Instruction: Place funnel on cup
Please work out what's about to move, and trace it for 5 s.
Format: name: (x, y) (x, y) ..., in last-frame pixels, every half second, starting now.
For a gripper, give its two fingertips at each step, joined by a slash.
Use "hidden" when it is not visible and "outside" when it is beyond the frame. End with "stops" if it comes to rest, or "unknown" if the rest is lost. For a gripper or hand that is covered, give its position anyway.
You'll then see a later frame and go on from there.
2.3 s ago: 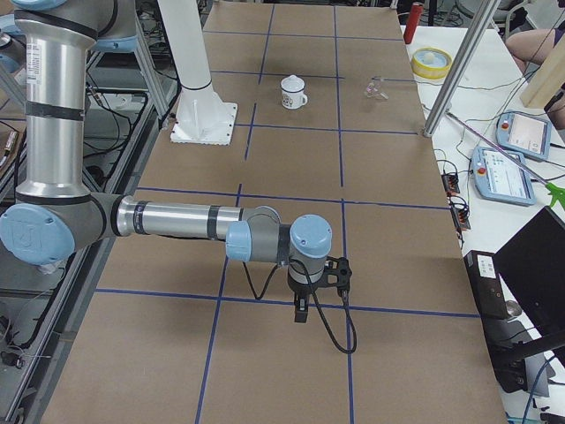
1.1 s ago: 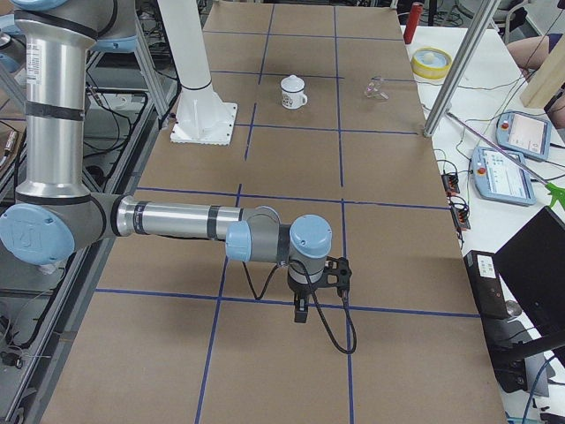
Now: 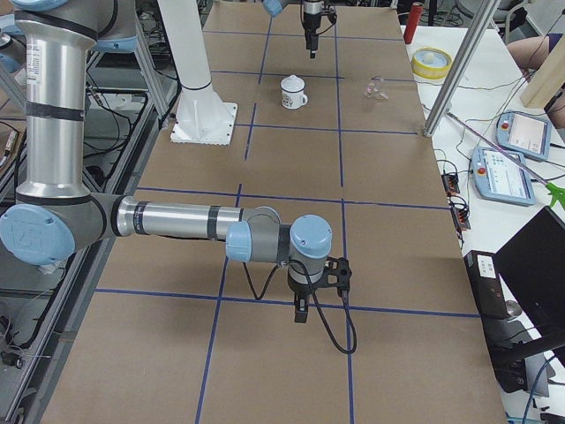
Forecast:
white cup lid: (292, 83) (292, 83) (292, 83) (292, 83) (292, 83) (292, 83) (297, 79) (306, 71) (316, 62) (319, 61) (312, 70)
robot's left gripper: (306, 54)/(310, 62) (291, 70)/(295, 79) (286, 75)/(290, 84) (287, 77)/(290, 84) (289, 78)/(291, 85) (290, 80)/(291, 84) (295, 72)/(296, 76) (314, 46)/(316, 49) (315, 46)/(317, 50) (319, 58)/(321, 62) (313, 67)/(315, 71)

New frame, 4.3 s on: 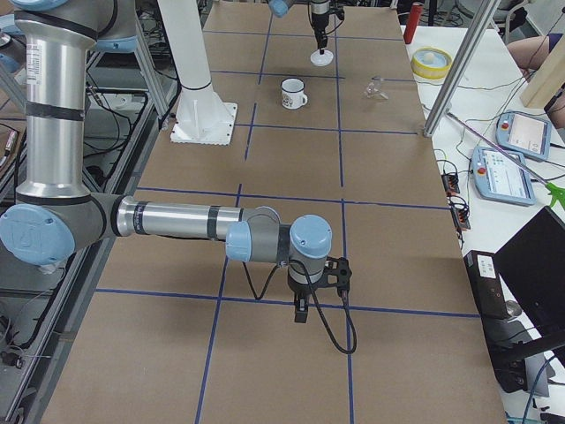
white cup lid: (321, 57) (315, 66) (309, 74) (304, 79) stops
robot's left gripper: (318, 53)/(320, 57) (317, 64)/(319, 68) (307, 72)/(308, 76) (301, 75)/(303, 79) (301, 76)/(302, 80) (300, 70)/(304, 79) (311, 61)/(320, 68) (336, 65)/(349, 65) (359, 72)/(374, 65) (368, 79)/(383, 69) (371, 84)/(386, 74)

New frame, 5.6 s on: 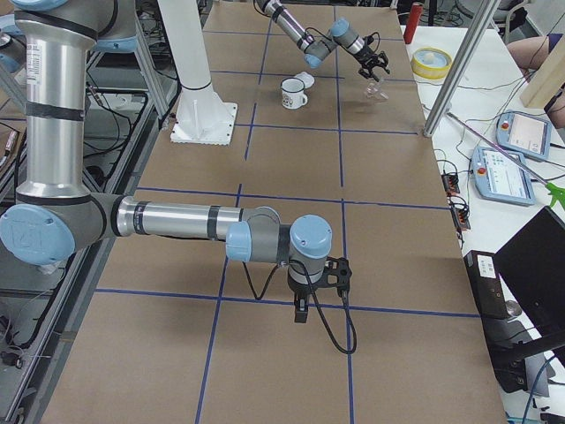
clear funnel: (376, 91) (380, 86) (384, 80) (365, 76) (337, 72) (316, 69) (294, 67) (292, 72) (290, 77) stops
robot's left gripper: (375, 84)/(387, 75) (382, 82)/(383, 81) (388, 74)/(388, 74) (377, 69)/(377, 68) (346, 69)/(347, 69) (312, 71)/(312, 71) (303, 70)/(303, 70) (298, 77)/(298, 78) (297, 83)/(297, 83) stops

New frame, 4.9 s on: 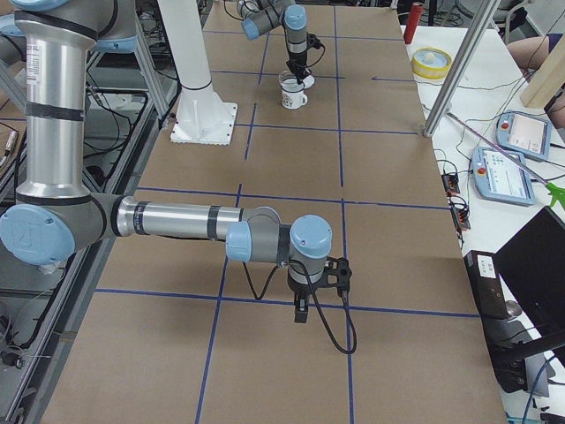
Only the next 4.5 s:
robot's left gripper: (298, 86)/(298, 86) (298, 87)/(299, 87) (298, 88)/(299, 89) (294, 83)/(304, 90) (309, 61)/(319, 70) (329, 25)/(334, 35) outside outside outside outside

